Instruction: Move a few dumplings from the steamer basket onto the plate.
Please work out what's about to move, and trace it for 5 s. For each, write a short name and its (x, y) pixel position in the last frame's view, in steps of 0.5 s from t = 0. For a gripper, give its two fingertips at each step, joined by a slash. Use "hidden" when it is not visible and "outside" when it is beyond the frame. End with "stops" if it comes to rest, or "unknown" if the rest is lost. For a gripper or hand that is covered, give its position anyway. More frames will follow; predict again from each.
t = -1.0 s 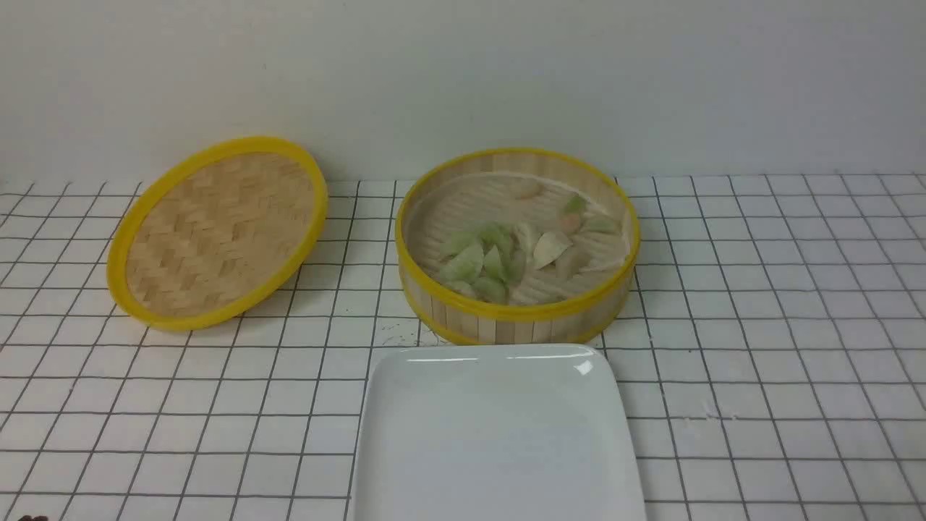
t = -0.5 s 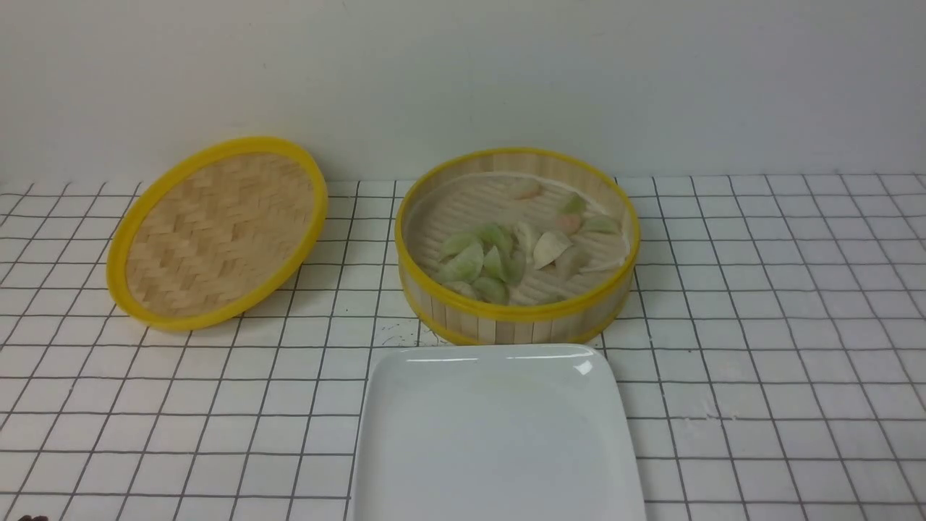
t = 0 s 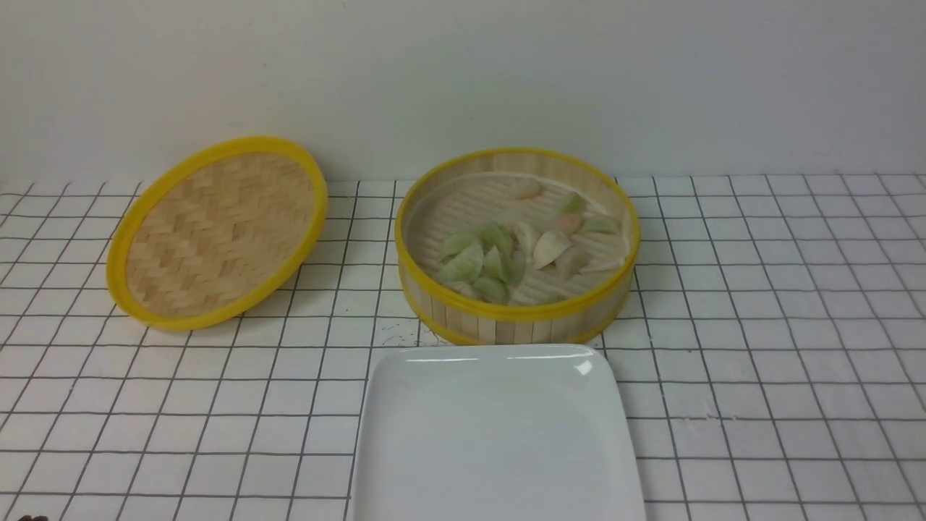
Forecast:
pale pink dumpling: (570, 262) (570, 262) (570, 262) (570, 262) (566, 258) (562, 253) (544, 301) (519, 374) (515, 369) stops
robot's right gripper: outside outside (853, 173)/(854, 173) (607, 199)/(617, 197) (557, 272)/(602, 256) (556, 265)/(584, 254) (514, 194)/(546, 189) (491, 397)/(515, 387) (496, 268)/(544, 246) (540, 243)/(584, 232) (535, 251)/(571, 243)

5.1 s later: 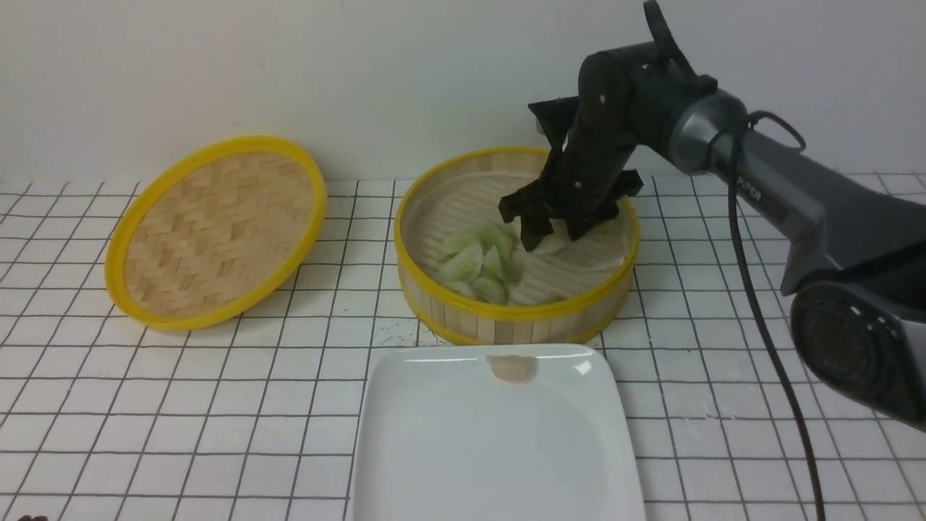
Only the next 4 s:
white dumpling: (550, 240) (537, 324) (524, 409) (521, 426) stops
robot's right gripper: (531, 243)/(567, 236) (526, 358)/(569, 343) (497, 418)/(550, 394) (649, 253)/(658, 249) outside outside outside outside outside

